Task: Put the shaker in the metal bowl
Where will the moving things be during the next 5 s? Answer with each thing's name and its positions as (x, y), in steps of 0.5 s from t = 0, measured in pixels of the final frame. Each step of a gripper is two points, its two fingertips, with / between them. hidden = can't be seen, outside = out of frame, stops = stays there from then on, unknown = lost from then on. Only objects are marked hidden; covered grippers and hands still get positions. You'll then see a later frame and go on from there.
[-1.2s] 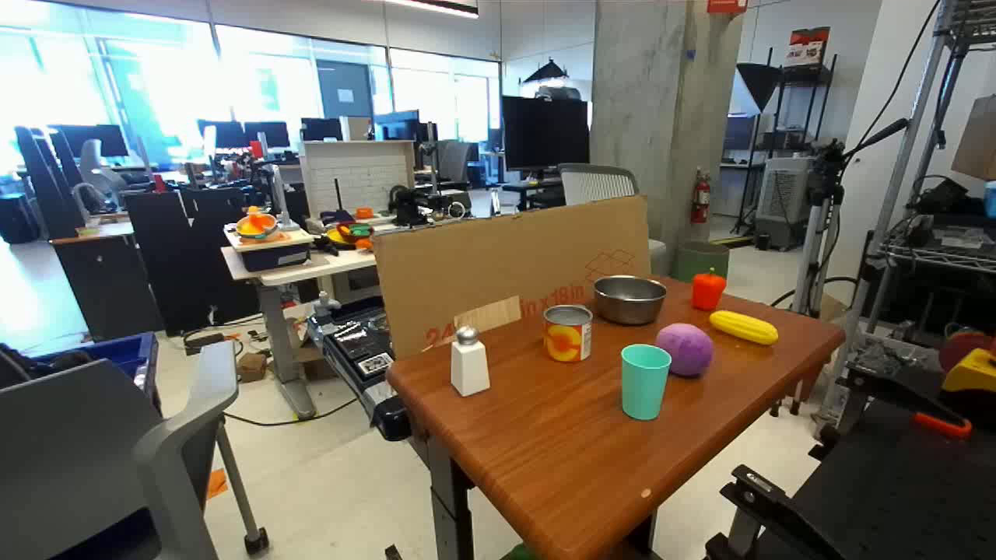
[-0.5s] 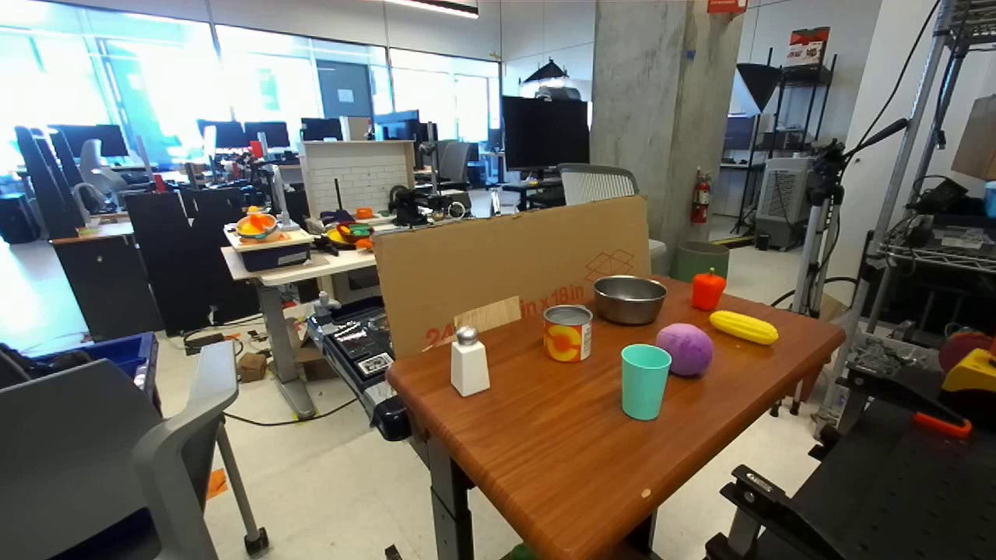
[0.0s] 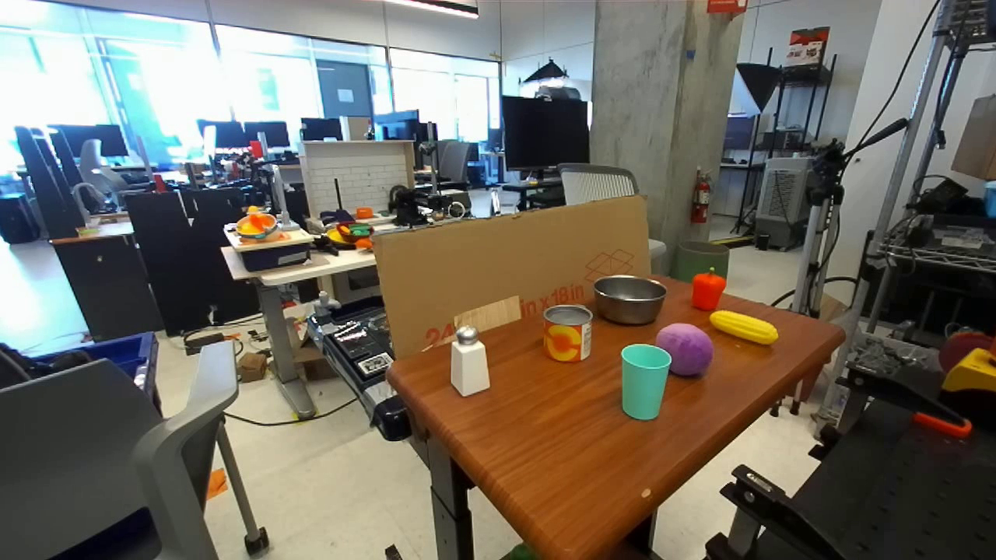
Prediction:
white salt shaker with silver cap: (468, 362) (468, 362) (468, 362) (468, 362) (458, 366) (443, 353) (484, 283) (566, 225) (623, 216) (650, 224) (644, 247)
gripper: outside (824, 289)/(803, 319) (640, 295)/(597, 323) (527, 318)/(469, 343) (478, 345)/(421, 369) (441, 350)/(416, 360) (488, 271)/(464, 278) (575, 206)/(554, 213) (638, 207)/(620, 214) (654, 214)/(638, 222) (647, 239)/(631, 245)

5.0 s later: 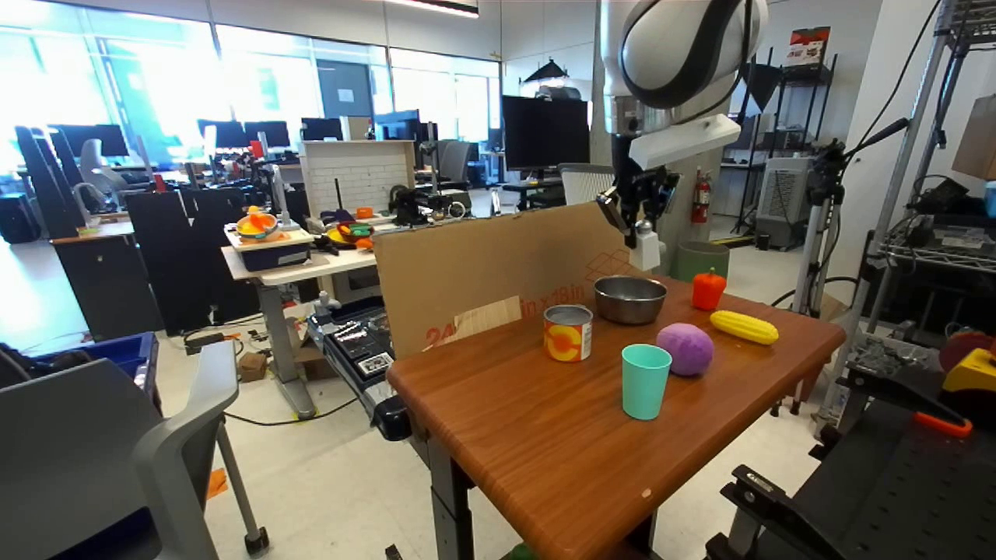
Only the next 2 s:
white salt shaker with silver cap: (644, 247) (642, 272) (638, 291) (633, 296) (630, 296)
gripper: (647, 239)/(631, 245) (637, 272)/(621, 277) (641, 288)/(625, 293) (643, 285)/(613, 294) (619, 261)/(574, 271)

